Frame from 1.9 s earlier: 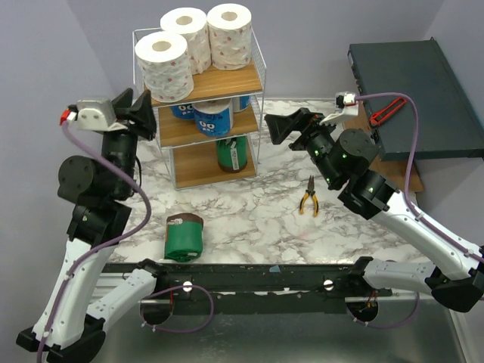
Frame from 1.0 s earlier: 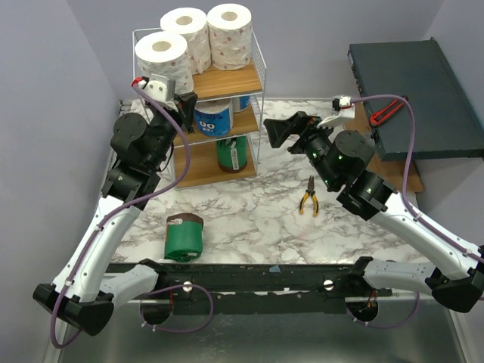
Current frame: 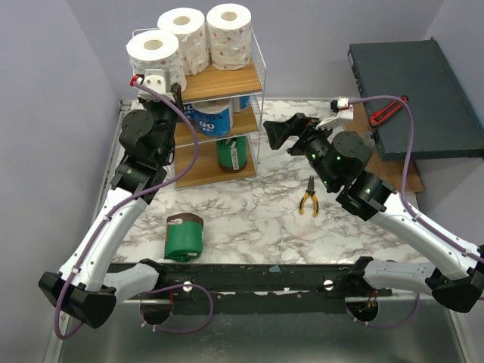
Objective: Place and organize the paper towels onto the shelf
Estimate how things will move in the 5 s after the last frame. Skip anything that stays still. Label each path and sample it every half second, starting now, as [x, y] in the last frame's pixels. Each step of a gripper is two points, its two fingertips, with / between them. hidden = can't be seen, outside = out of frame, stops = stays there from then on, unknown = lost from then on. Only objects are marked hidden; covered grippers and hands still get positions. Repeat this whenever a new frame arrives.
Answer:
robot's left gripper: [176, 84]/[176, 84] [163, 113]/[176, 115] [165, 189]/[188, 189] [166, 214]/[187, 204] [157, 220]/[174, 203] [163, 224]/[181, 207] [181, 221]/[202, 209] [208, 214]/[228, 209] [171, 210]/[193, 199] [160, 218]/[180, 204] [158, 219]/[177, 206]
robot's right gripper: [266, 121]/[292, 123] [272, 129]/[297, 130] [261, 192]/[283, 187] [250, 212]/[270, 208] [246, 214]/[264, 210] [247, 214]/[266, 210] [251, 211]/[269, 207] [255, 211]/[275, 208] [236, 223]/[251, 219] [207, 226]/[218, 224] [199, 234]/[208, 233]

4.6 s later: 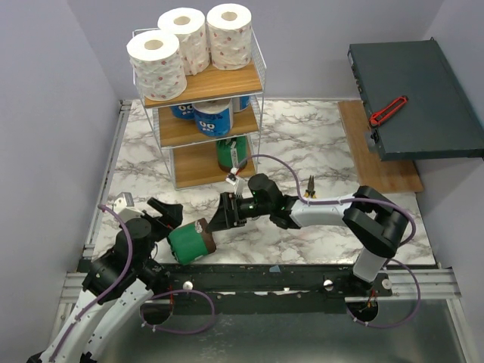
green wrapped paper roll: [191, 241] [191, 243] [191, 244] [192, 243] [224, 231] [237, 228] [238, 227] [238, 226] [238, 226] [237, 224] [239, 222]
robot's left gripper: [160, 218]/[180, 205] [158, 219]/[177, 206] [159, 220]/[178, 207] [159, 220]/[178, 207] [166, 218]/[185, 207] [201, 221]/[220, 217] [212, 223]/[229, 221] [219, 226]/[234, 224] [225, 224]/[237, 225] [228, 221]/[235, 223] [232, 219]/[241, 223]
robot's right gripper: [206, 230]/[217, 228] [199, 235]/[208, 234] [199, 243]/[209, 243] [200, 243]/[205, 243] [234, 229]/[239, 229] [245, 230]/[259, 229] [252, 227]/[268, 225] [251, 225]/[267, 223] [250, 225]/[264, 223] [252, 225]/[267, 224] [256, 227]/[273, 226]

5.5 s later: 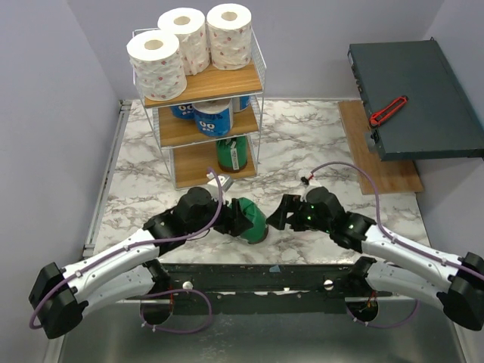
green wrapped paper roll: [248, 221] [251, 222] [254, 223] [256, 224] [256, 224] [256, 224] [249, 219] [241, 213] [210, 191] [210, 183] [209, 175]
robot's left gripper: [239, 218]/[253, 224] [241, 213]/[260, 223] [250, 213]/[269, 227] [253, 214]/[271, 230] [257, 220]/[271, 233] [257, 221]/[269, 233] [258, 223]/[268, 232] [245, 217]/[252, 224] [217, 194]/[226, 199] [212, 177]/[222, 181] [212, 173]/[222, 176]
robot's right gripper: [268, 219]/[286, 219] [285, 210]/[305, 215] [296, 207]/[315, 215] [297, 209]/[316, 217] [297, 210]/[316, 218] [297, 211]/[316, 219] [297, 211]/[316, 219] [296, 212]/[316, 219] [295, 210]/[315, 218] [295, 210]/[314, 217] [295, 214]/[314, 221]

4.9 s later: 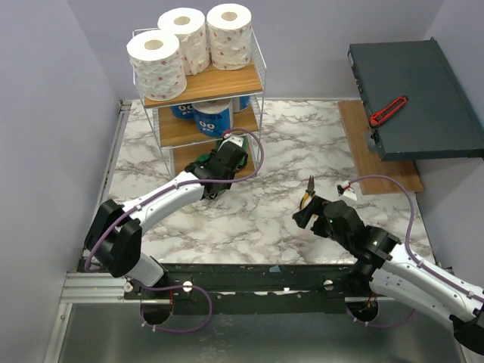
robot's left gripper: [213, 174]/[223, 177] [210, 168]/[220, 171] [204, 161]/[220, 165] [202, 160]/[222, 165] [203, 162]/[226, 168] [205, 180]/[227, 185] [200, 204]/[218, 204] [202, 206]/[225, 205] [202, 203]/[225, 201] [198, 195]/[220, 191] [199, 188]/[220, 184]

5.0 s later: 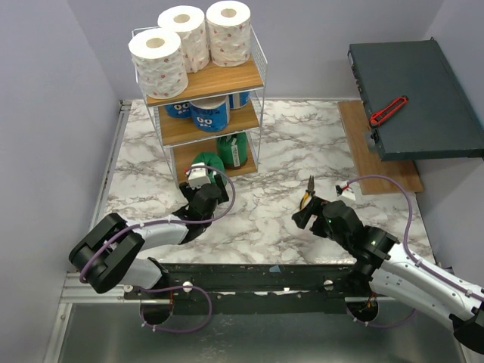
green wrapped paper roll: [208, 171] [205, 163] [202, 159] stops
robot's left gripper: [199, 188]/[220, 184] [196, 180]/[217, 174] [189, 176]/[210, 169] [192, 170]/[213, 164] [192, 169]/[213, 163] [192, 170]/[213, 164] [190, 175]/[213, 168] [190, 176]/[213, 169] [198, 194]/[224, 191] [166, 212]/[190, 200] [129, 208]/[150, 188]

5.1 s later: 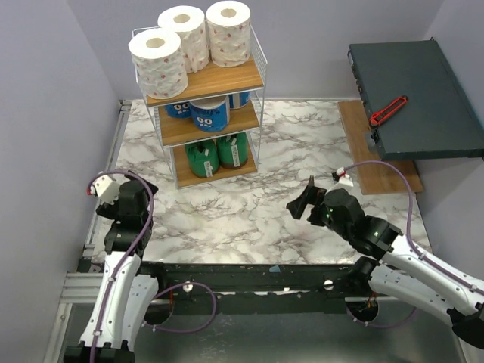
robot's left gripper: [123, 203]/[142, 181] [122, 185]/[146, 172] [127, 173]/[152, 162] [138, 167]/[164, 161] stops
robot's right gripper: [289, 204]/[311, 209] [291, 190]/[313, 199] [293, 180]/[318, 189] [302, 172]/[328, 177] [307, 166]/[335, 168] [317, 163]/[343, 165] [321, 154]/[347, 158] [320, 168]/[346, 170] [325, 163]/[351, 167] [328, 169]/[352, 172] [326, 165]/[350, 167]

